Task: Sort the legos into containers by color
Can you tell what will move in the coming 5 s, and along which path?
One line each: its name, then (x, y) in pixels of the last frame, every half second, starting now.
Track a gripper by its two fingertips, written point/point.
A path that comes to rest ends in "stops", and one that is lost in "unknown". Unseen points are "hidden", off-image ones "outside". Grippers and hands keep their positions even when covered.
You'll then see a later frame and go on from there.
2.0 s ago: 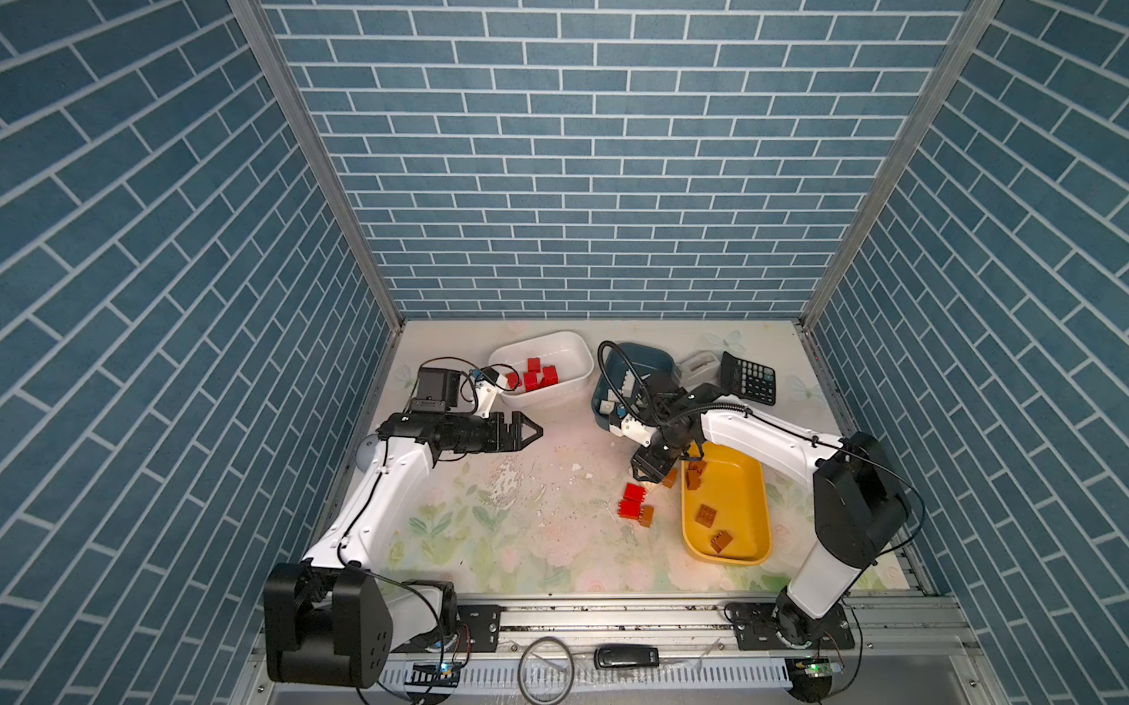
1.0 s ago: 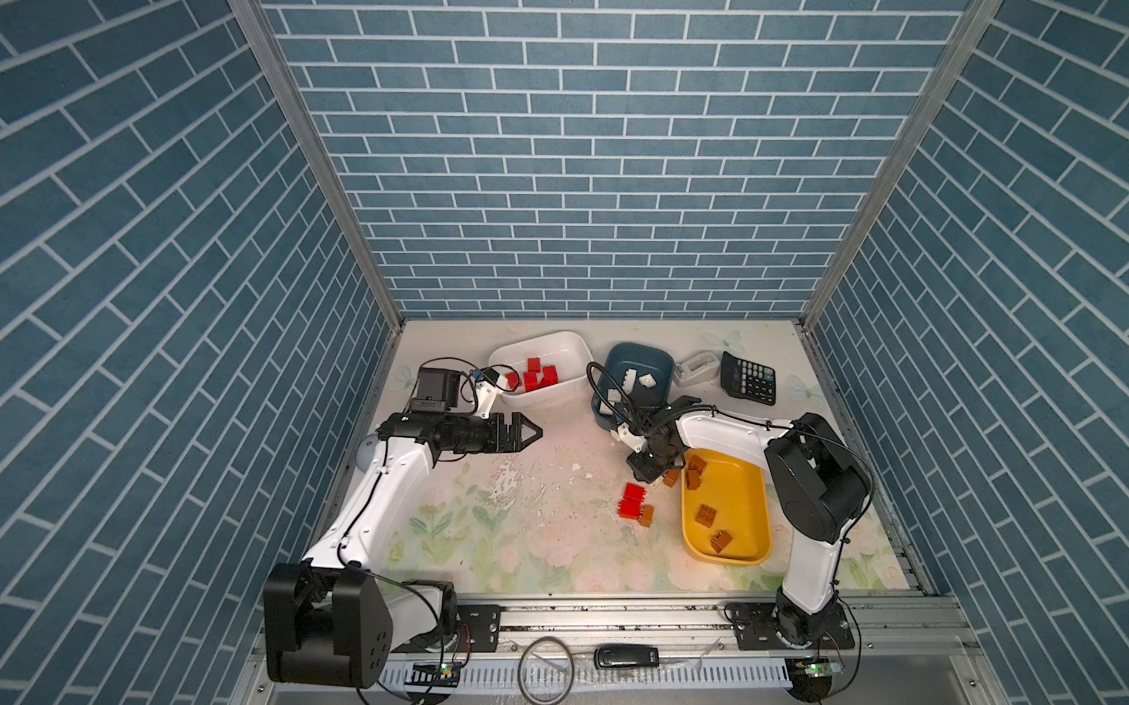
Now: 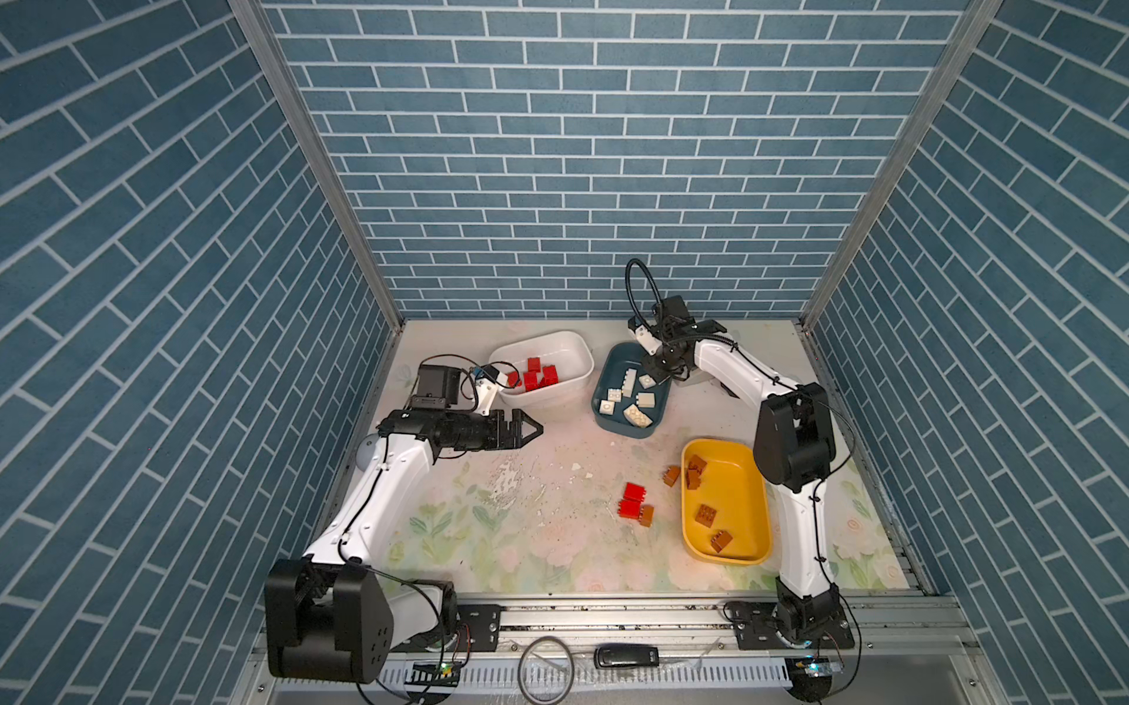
red lego brick: (633, 493) (633, 493) (633, 493) (633, 493) (633, 493) (633, 492) (612, 447) (588, 388) (575, 358) stops
robot's right gripper: (646, 371)/(655, 363) (637, 372)/(651, 357) (645, 392)/(659, 374) (637, 482)/(646, 461) (630, 496)/(638, 476) (632, 501)/(638, 485) (623, 479)/(628, 467) (580, 383)/(587, 373) (569, 355)/(578, 347) (564, 359)/(579, 346) (595, 410)/(608, 394)

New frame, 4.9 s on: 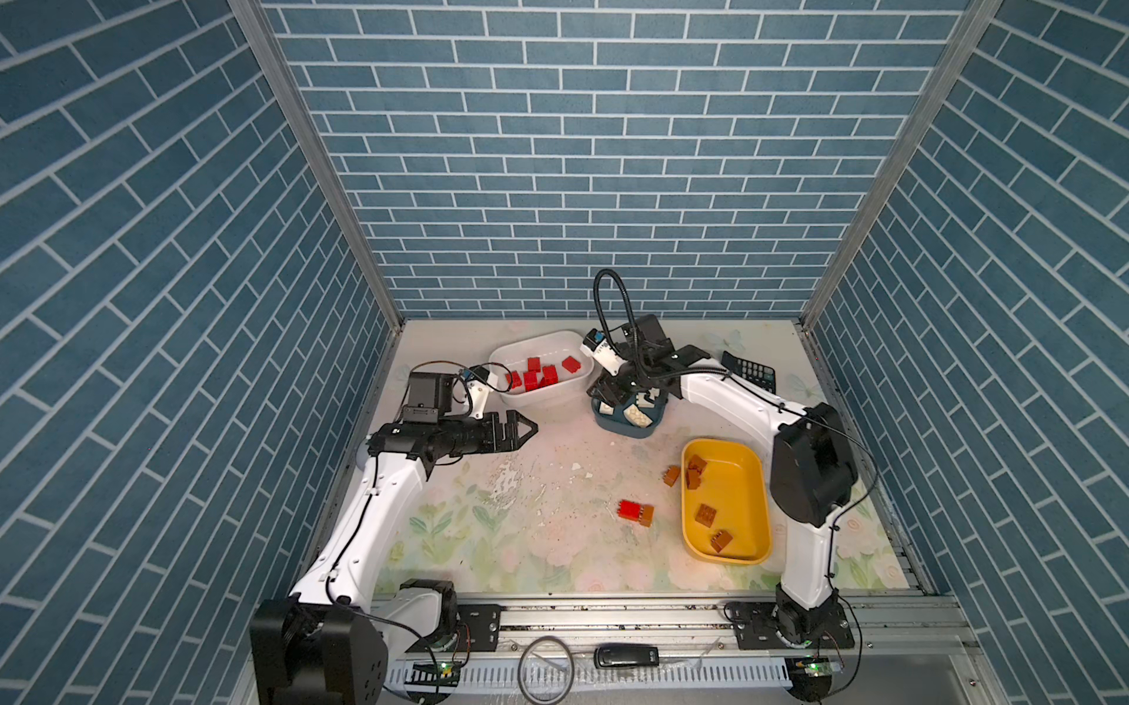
red lego brick: (628, 509) (628, 509) (628, 509) hidden (607, 455) (584, 379) (571, 360) stops
robot's right gripper: (587, 394)/(601, 378) (616, 491)/(627, 471) (627, 520)/(636, 498) (628, 521)/(634, 505) (615, 488)/(620, 475) (580, 388)/(588, 378) (563, 363)/(571, 354) (562, 377)/(575, 365) (604, 418)/(617, 404) (632, 502)/(644, 485) (635, 510)/(653, 495)

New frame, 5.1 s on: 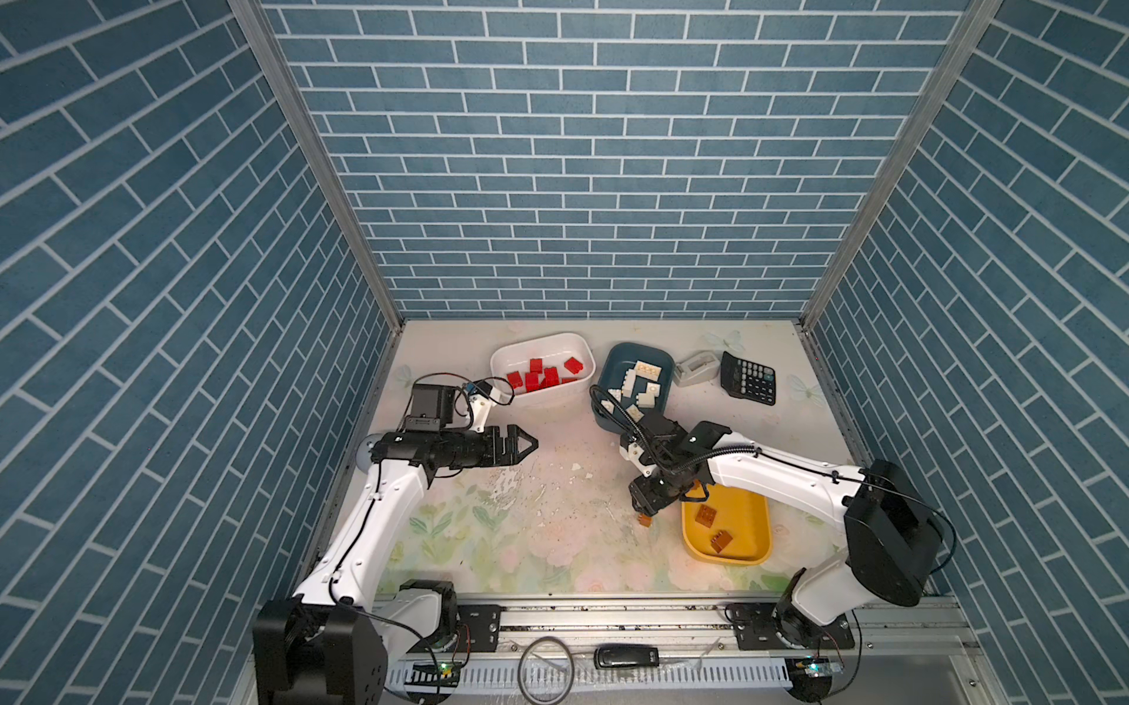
orange-brown lego brick: (646, 515) hidden hidden hidden hidden (723, 492) stops
robot's right gripper: (635, 508)/(654, 495) (635, 522)/(659, 513) (627, 522)/(649, 514) (633, 513)/(643, 508) (686, 477)/(697, 475) (712, 491)/(734, 488) (662, 465)/(688, 462) (636, 469)/(666, 469) (644, 471)/(675, 476) (647, 469)/(674, 476) (640, 462)/(666, 467)

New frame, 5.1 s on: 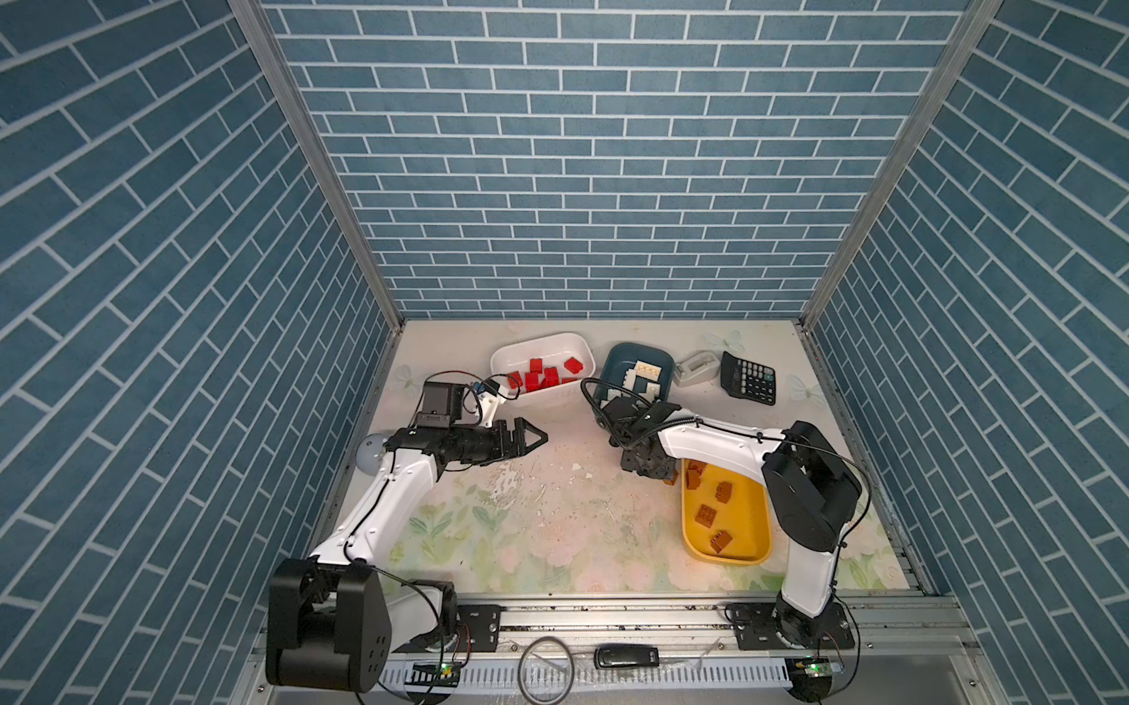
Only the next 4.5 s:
orange-brown lego brick: (670, 476) hidden hidden hidden hidden hidden hidden hidden (714, 474) (714, 474)
robot's left gripper: (518, 446)/(547, 438) (518, 445)/(546, 437) (518, 445)/(546, 437) (518, 445)/(546, 437) (517, 446)/(546, 438) (517, 446)/(546, 439) (518, 442)/(546, 434) (517, 440)/(546, 432) (450, 454)/(494, 450) (429, 438)/(474, 434)
robot's right gripper: (637, 462)/(663, 467) (649, 471)/(677, 475) (651, 470)/(680, 475) (654, 474)/(683, 478) (656, 473)/(674, 476) (663, 472)/(674, 473) (712, 453)/(724, 456) (716, 463)/(744, 472) (753, 447)/(795, 463) (758, 425)/(800, 435)

